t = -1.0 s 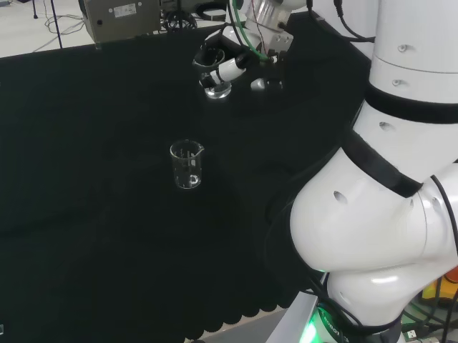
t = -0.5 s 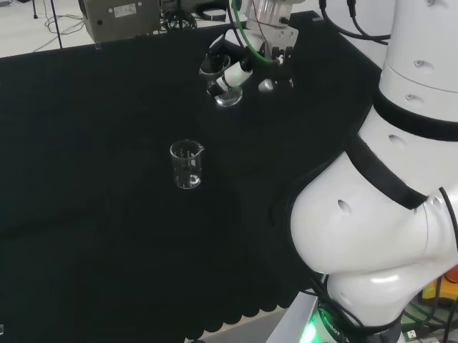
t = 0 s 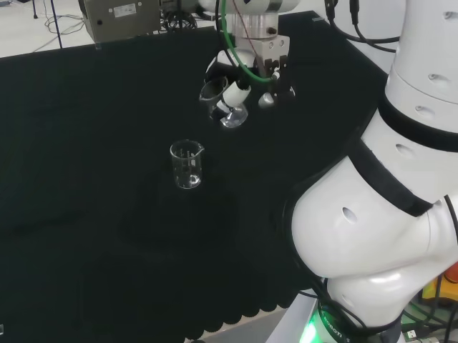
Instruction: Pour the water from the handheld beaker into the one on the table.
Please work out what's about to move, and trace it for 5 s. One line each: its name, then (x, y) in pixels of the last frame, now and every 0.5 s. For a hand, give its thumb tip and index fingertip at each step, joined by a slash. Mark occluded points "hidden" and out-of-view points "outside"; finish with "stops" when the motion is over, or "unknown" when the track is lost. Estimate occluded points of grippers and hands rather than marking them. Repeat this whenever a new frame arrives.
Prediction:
clear glass beaker: (223, 102) (218, 121) (218, 130) (216, 131) (214, 133) (212, 133) stops
black and white robot hand: (215, 116)/(210, 84) (212, 136)/(204, 104) (213, 144)/(202, 114) (212, 146)/(200, 116) (210, 150)/(197, 119) (208, 151)/(196, 120) stops

